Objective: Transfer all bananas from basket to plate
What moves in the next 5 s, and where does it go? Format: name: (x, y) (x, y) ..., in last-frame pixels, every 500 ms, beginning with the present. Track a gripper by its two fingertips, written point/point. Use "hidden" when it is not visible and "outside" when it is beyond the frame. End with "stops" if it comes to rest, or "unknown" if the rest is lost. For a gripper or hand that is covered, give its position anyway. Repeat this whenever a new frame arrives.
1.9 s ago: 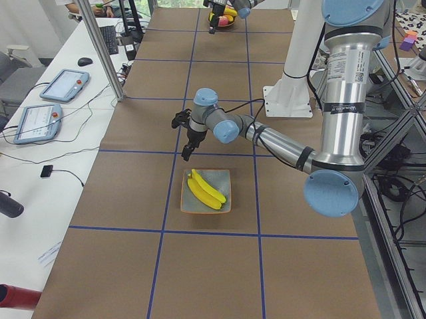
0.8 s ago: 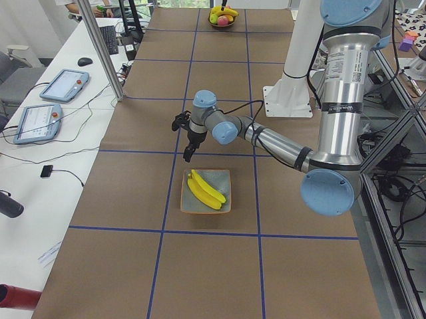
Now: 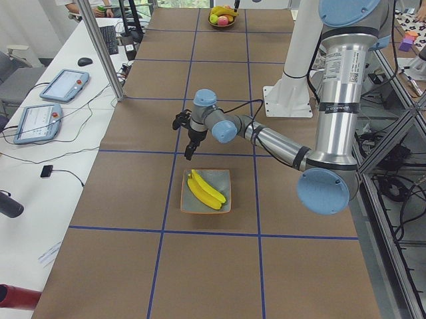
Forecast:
yellow banana: (225, 11) (224, 10) (224, 10) (223, 10) (222, 9) (220, 8) (207, 14) (195, 20) (188, 29) (192, 42) (196, 55)
robot's left gripper: (189, 159)/(197, 146) (189, 159)/(197, 146) (189, 158)/(197, 146) (188, 158)/(196, 146) (188, 159)/(196, 146) (188, 160)/(196, 147) (186, 157)/(194, 144) (184, 130)/(188, 117) (186, 106)/(187, 91) (187, 87)/(186, 72) (195, 75)/(192, 59)
robot's right gripper: (236, 12)/(236, 7) (237, 14)/(236, 8) (236, 15)/(235, 10) (235, 17)/(235, 12) (234, 16)/(234, 13) (230, 11)/(229, 8) (222, 8)/(222, 5) (205, 16)/(205, 15) (198, 33)/(198, 33) (205, 51)/(205, 52) (210, 62)/(210, 62)

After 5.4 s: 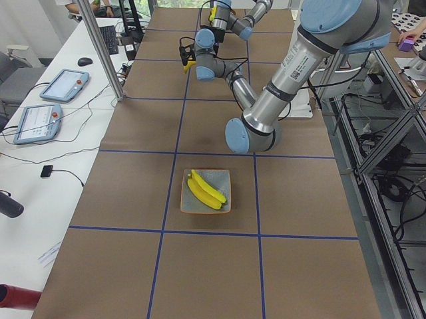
yellow banana: (199, 64) (201, 65) (202, 66) (202, 66) (203, 67) (203, 72) (199, 90) (189, 118) (168, 151) (174, 176) (181, 198)
robot's left gripper: (199, 71)/(196, 55) (200, 71)/(197, 55) (200, 71)/(197, 55) (201, 70)/(197, 55) (201, 68)/(199, 60) (201, 71)/(200, 64) (200, 95)/(200, 88) (183, 123)/(185, 116) (165, 151)/(169, 145) (160, 189)/(166, 184) (176, 200)/(181, 195)
robot's right gripper: (213, 66)/(212, 66) (215, 68)/(215, 69) (216, 69)/(215, 69) (217, 68)/(216, 69) (218, 68)/(217, 69) (220, 63)/(218, 64) (221, 60)/(219, 62) (219, 62)/(217, 62) (216, 64)/(214, 63) (214, 66)/(213, 65) (213, 67)/(213, 66)

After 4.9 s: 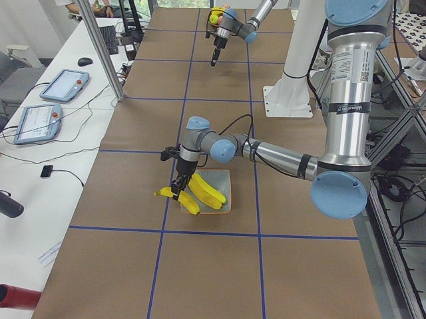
yellow banana: (180, 198) (189, 199) (195, 199) (198, 199) (200, 199) stops
robot's left gripper: (174, 199)/(179, 195) (186, 201)/(190, 197) (190, 201)/(194, 197) (188, 200)/(197, 191) (189, 182)/(199, 174) (192, 159)/(201, 150) (193, 149)/(200, 138) stops
robot's right gripper: (213, 67)/(213, 66) (214, 67)/(213, 66) (214, 67)/(213, 66) (214, 66)/(213, 65) (213, 65)/(213, 64) (211, 57)/(212, 56) (206, 34)/(207, 31) (214, 18)/(214, 13) (222, 14)/(221, 9) stops

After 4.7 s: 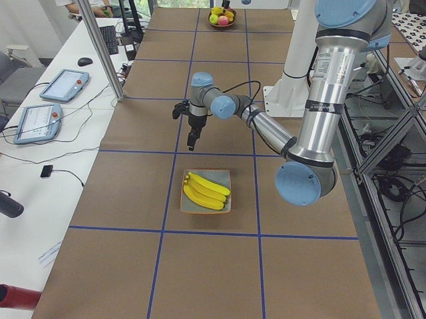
yellow banana: (223, 13) (223, 13) (223, 13) (222, 9) (220, 5) (218, 1) (205, 8) (193, 14) (187, 26) (187, 37) (192, 47)
robot's left gripper: (191, 150)/(197, 139) (191, 151)/(197, 140) (191, 150)/(197, 139) (191, 150)/(196, 139) (190, 149)/(196, 138) (189, 144)/(195, 133) (186, 132)/(189, 119) (185, 119)/(187, 105) (187, 105)/(188, 91) (191, 93)/(191, 78) (196, 80)/(197, 65)
robot's right gripper: (225, 13)/(224, 8) (224, 14)/(223, 8) (224, 14)/(223, 10) (223, 12)/(223, 10) (222, 6)/(222, 4) outside (209, 1)/(209, 0) (193, 14)/(194, 13) (185, 26)/(187, 25) (188, 40)/(190, 40) (195, 52)/(197, 53)

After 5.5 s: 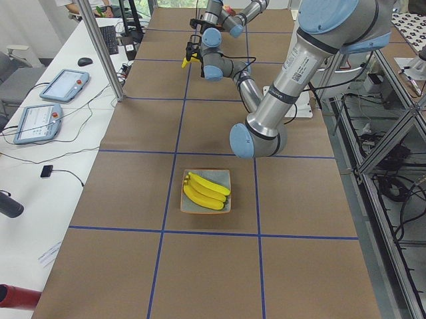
yellow banana: (196, 57) (198, 60) (199, 63) (201, 63) (202, 64) (203, 66) (204, 69) (202, 80) (196, 106) (197, 131) (200, 156)
robot's left gripper: (204, 74)/(207, 59) (207, 74)/(211, 59) (208, 73)/(213, 58) (210, 72)/(215, 57) (210, 72)/(214, 59) (211, 69)/(213, 63) (211, 69)/(213, 63) (208, 81)/(210, 75) (201, 106)/(204, 102) (202, 141)/(205, 138) (206, 163)/(210, 162)

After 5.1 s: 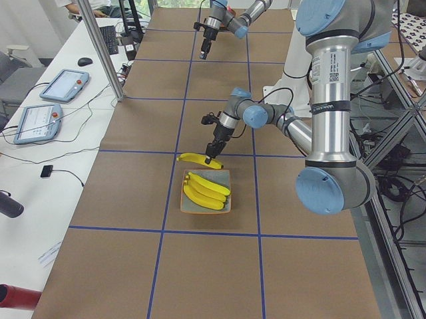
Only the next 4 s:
yellow banana: (200, 159) (206, 166) (210, 173) (211, 176) stops
robot's left gripper: (207, 165)/(211, 164) (212, 176)/(216, 176) (217, 177)/(221, 177) (218, 180)/(223, 181) (218, 180)/(223, 181) (218, 179)/(223, 180) (213, 166)/(225, 167) (210, 147)/(221, 147) (208, 132)/(216, 127)

